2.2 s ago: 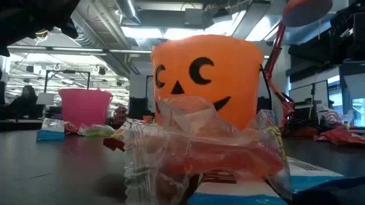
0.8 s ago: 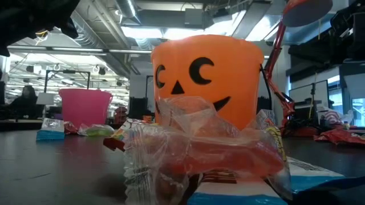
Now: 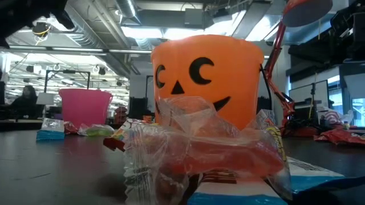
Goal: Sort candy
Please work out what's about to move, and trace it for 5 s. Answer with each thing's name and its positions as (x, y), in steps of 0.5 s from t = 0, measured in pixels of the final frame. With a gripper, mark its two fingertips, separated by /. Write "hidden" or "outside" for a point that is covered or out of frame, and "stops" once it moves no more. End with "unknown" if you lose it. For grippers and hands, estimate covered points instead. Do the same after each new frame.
green candy in clear wrapper: (96, 130) (96, 130) (96, 130) (96, 130) (96, 130) (96, 130) (97, 130) (99, 130) (98, 106) (98, 80) (97, 60)
left gripper: (71, 29)/(74, 26) (76, 25)/(80, 22) (88, 44)/(91, 40) (100, 64)/(103, 61) (107, 86)/(110, 83) (102, 111)/(104, 108) (91, 133)/(94, 130) (91, 134)/(94, 132) (92, 110)/(94, 108) (92, 84)/(95, 82) (92, 64)/(95, 61)

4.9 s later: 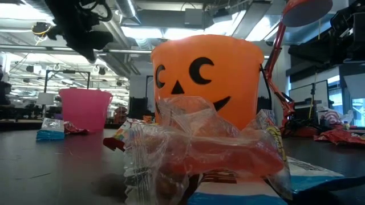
green candy in clear wrapper: (98, 58) (94, 71) (91, 85) hidden hidden hidden hidden hidden hidden hidden hidden
left gripper: (92, 62)/(95, 60) (92, 74)/(94, 71) (91, 85)/(93, 83) (95, 69)/(98, 67) (101, 49)/(104, 46) (106, 32)/(108, 28) outside outside outside outside outside
right gripper: (289, 52)/(290, 48) (289, 52)/(290, 48) (289, 52)/(290, 48) (289, 52)/(290, 48) (289, 52)/(290, 48) (289, 52)/(290, 48) (288, 51)/(290, 47) (288, 45)/(290, 42) (294, 10)/(296, 7) (308, 27)/(312, 24) (325, 58)/(329, 54)

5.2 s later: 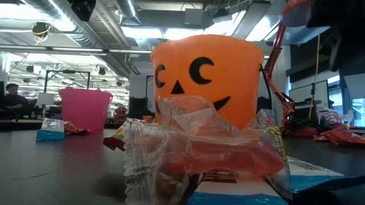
red candy packet: (344, 136) (344, 136) (344, 136) (341, 132) (338, 126) (335, 120) (318, 77) (294, 3) (257, 11) (220, 18) hidden
right gripper: (331, 71)/(336, 66) (334, 94)/(340, 90) (337, 118)/(344, 114) (335, 121)/(341, 118) (332, 119)/(338, 117) (329, 117)/(334, 116) (313, 76)/(318, 74) (297, 4)/(301, 2) (260, 9)/(265, 10) (224, 14)/(230, 17) outside

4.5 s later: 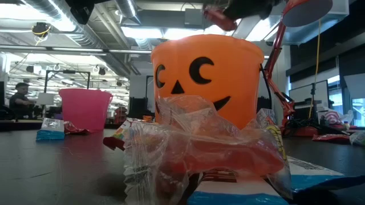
red candy packet: hidden hidden hidden hidden hidden hidden hidden hidden (362, 57) (346, 12) (294, 1)
left gripper: outside outside outside (120, 8)/(122, 6) (123, 1)/(125, 0) stops

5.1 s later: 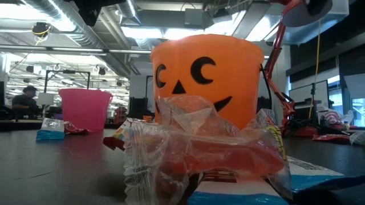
red candy packet: (282, 1) hidden hidden (238, 2) (233, 8) (221, 18) hidden hidden hidden hidden hidden
left gripper: (125, 1)/(126, 0) (125, 1)/(126, 0) (125, 1)/(126, 0) (125, 3)/(126, 1) (126, 7)/(127, 5) (127, 12)/(129, 9) (127, 7)/(129, 4) outside outside outside outside
right gripper: outside outside outside outside (223, 1)/(228, 4) (222, 6)/(224, 12) (245, 16)/(250, 7) (306, 46)/(313, 37) outside outside outside

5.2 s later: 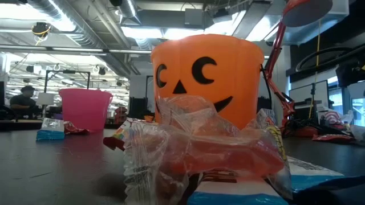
green candy in clear wrapper: (359, 133) (328, 71) (278, 10) (241, 2) hidden hidden hidden hidden hidden (126, 14) (92, 44)
left gripper: outside outside outside outside outside outside outside outside outside (122, 10)/(124, 8) (91, 46)/(93, 43)
right gripper: outside (330, 76)/(333, 73) (282, 25)/(285, 22) (240, 7)/(242, 5) outside outside outside outside outside outside outside

